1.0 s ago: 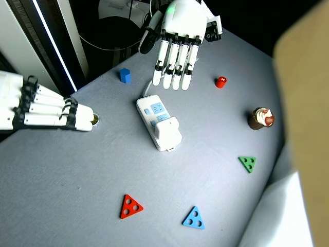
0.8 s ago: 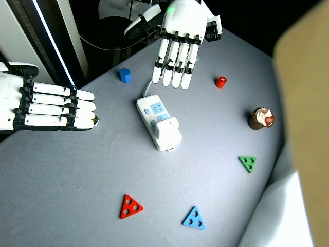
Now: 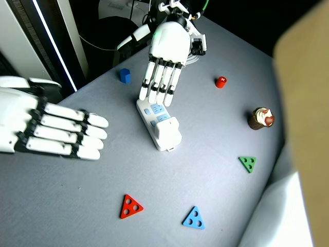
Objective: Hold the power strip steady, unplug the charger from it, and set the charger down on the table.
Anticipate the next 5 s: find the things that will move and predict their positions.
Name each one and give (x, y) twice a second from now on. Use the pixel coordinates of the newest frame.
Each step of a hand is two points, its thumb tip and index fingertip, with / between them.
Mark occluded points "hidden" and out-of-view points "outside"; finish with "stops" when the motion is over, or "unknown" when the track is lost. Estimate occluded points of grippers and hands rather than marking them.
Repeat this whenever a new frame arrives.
left robot hand: (61, 86)/(108, 123) (101, 125)/(136, 160) (120, 122)/(164, 152) (139, 121)/(177, 148) (147, 122)/(181, 148) (151, 122)/(184, 145) (154, 122)/(187, 144) (157, 124)/(187, 143) (159, 124)/(185, 140) (161, 124)/(178, 136) (160, 123)/(174, 134)
right robot hand: (118, 49)/(142, 100) (120, 59)/(143, 107) (119, 64)/(142, 112) (121, 67)/(144, 114) (121, 68)/(143, 115) stops

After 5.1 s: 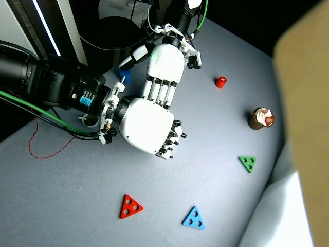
white charger: hidden hidden hidden hidden hidden (113, 153) (113, 145) (118, 134) (119, 130) stops
left robot hand: (160, 123)/(174, 134) (163, 120)/(177, 131) (164, 118)/(179, 129) (150, 127)/(165, 134) (127, 143)/(143, 143) (107, 154)/(124, 149) (104, 149)/(127, 146) (105, 145)/(140, 148) (89, 143)/(132, 159) (59, 141)/(106, 163) (47, 132)/(94, 156)
right robot hand: (120, 67)/(141, 114) (120, 69)/(142, 115) (120, 69)/(141, 115) (120, 69)/(140, 115) (121, 69)/(140, 115) (121, 69)/(140, 115) (121, 68)/(140, 115) (121, 68)/(140, 115) (121, 68)/(140, 115) (121, 65)/(141, 114) (122, 59)/(146, 111)

